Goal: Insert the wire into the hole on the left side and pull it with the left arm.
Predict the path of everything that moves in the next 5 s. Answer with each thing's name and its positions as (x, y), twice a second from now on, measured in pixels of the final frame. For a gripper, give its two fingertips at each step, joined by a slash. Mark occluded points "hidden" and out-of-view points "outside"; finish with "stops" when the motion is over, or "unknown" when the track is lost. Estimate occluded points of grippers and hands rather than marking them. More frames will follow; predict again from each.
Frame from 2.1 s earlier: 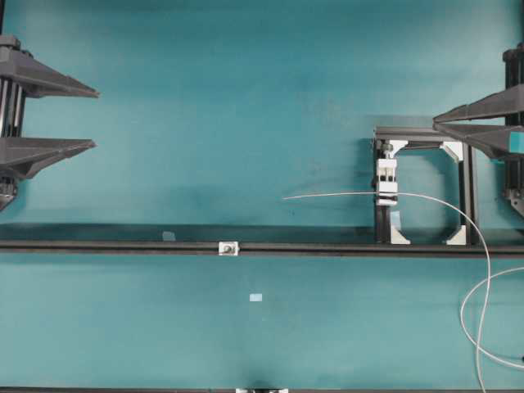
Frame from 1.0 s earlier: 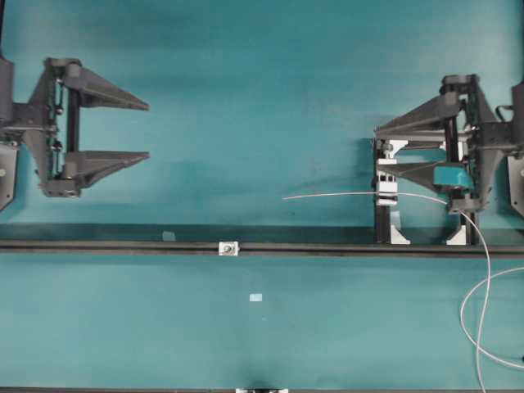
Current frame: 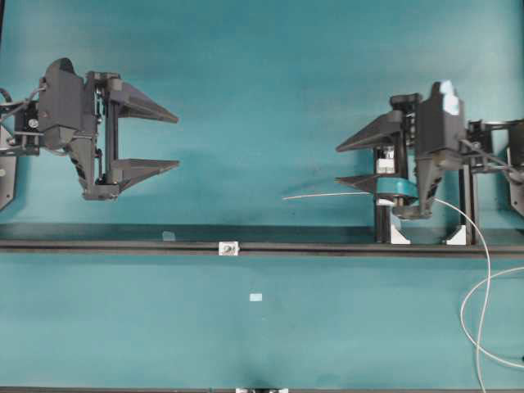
thin white wire: (483, 242) (483, 242) (483, 242) (483, 242) (483, 242) (483, 242) (482, 243) (478, 247) (475, 253) (476, 261) (477, 274)
robot's left gripper: (178, 122)/(179, 168) (177, 115)/(180, 160) (177, 111)/(180, 156) (177, 111)/(179, 156) (175, 111)/(178, 155) (175, 110)/(178, 154) (175, 110)/(178, 154) (175, 110)/(178, 154) (176, 108)/(180, 153) (180, 121)/(181, 167) (182, 146)/(181, 190)
robot's right gripper: (344, 185)/(346, 148) (326, 191)/(329, 156) (321, 202)/(324, 167) (319, 204)/(322, 170) (319, 205)/(322, 171) (321, 189)/(321, 186) (322, 190)/(322, 187) (326, 183)/(327, 180) (336, 174)/(336, 171) (359, 173)/(359, 170) (371, 203)/(370, 200)

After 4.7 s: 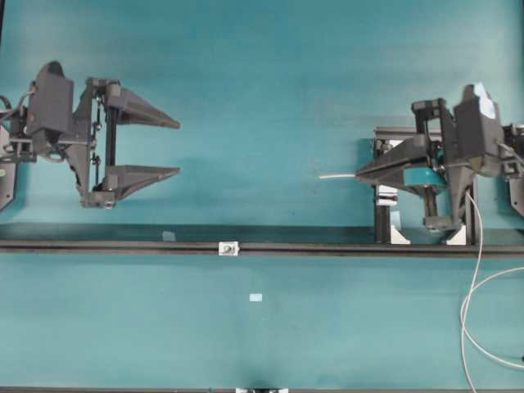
thin white wire: (477, 265) (477, 280) (476, 289) (474, 290) (472, 291) (472, 291) (472, 291) (470, 293) stops
robot's left gripper: (180, 128)/(179, 174) (186, 159)/(183, 202) (189, 184)/(183, 228) (192, 196)/(185, 239) (194, 198)/(187, 240) (196, 196)/(189, 238) stops
robot's right gripper: (367, 178)/(366, 175) (366, 218)/(366, 215) (326, 245)/(325, 242) (312, 250)/(312, 247) (303, 258)/(303, 255) (303, 258)/(303, 255) (302, 258)/(302, 255) (297, 257)/(297, 254) (290, 254)/(290, 251) (286, 252)/(286, 249) (282, 254)/(283, 251)

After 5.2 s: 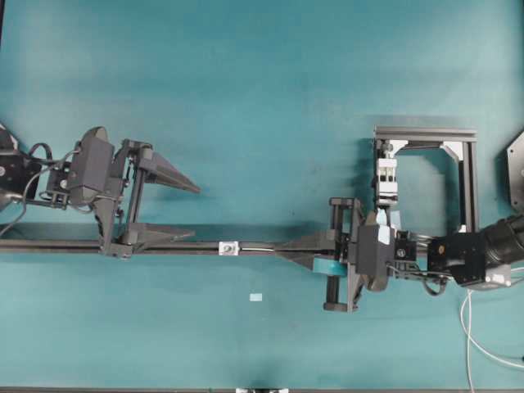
thin white wire: (467, 296) (464, 296) (462, 295) (456, 293) (451, 293) (446, 292) (443, 292) (442, 292) (442, 291) (442, 291) (437, 292)
robot's left gripper: (198, 193)/(192, 236) (198, 194)/(191, 236) (198, 194)/(191, 236) (199, 195)/(192, 237) (201, 196)/(195, 238) (200, 197)/(194, 238) (207, 211)/(203, 250) (223, 231)/(217, 271) (222, 242)/(220, 259) (220, 248)/(220, 249) (220, 248)/(220, 249)
robot's right gripper: (282, 255)/(282, 252) (275, 254)/(275, 251) (271, 253)/(271, 250) (263, 253)/(264, 250) (257, 253)/(258, 250) (251, 251)/(252, 248) stops

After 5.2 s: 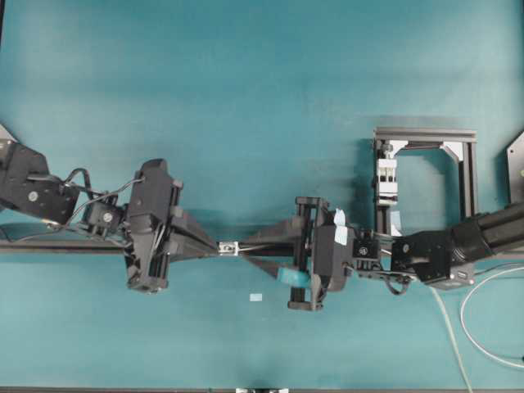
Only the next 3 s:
thin white wire: (435, 292) (405, 294) (373, 302) (360, 307) stops
robot's left gripper: (216, 255)/(216, 255) (197, 255)/(197, 255) (159, 261)/(159, 261) (146, 256)/(146, 256) (144, 246)/(143, 252) (147, 217)/(140, 261) (141, 190)/(133, 243)
robot's right gripper: (247, 266)/(251, 236) (247, 275)/(253, 231) (247, 276)/(253, 231) (248, 276)/(254, 232) (248, 276)/(254, 232) (251, 275)/(256, 230) (256, 259)/(262, 213)

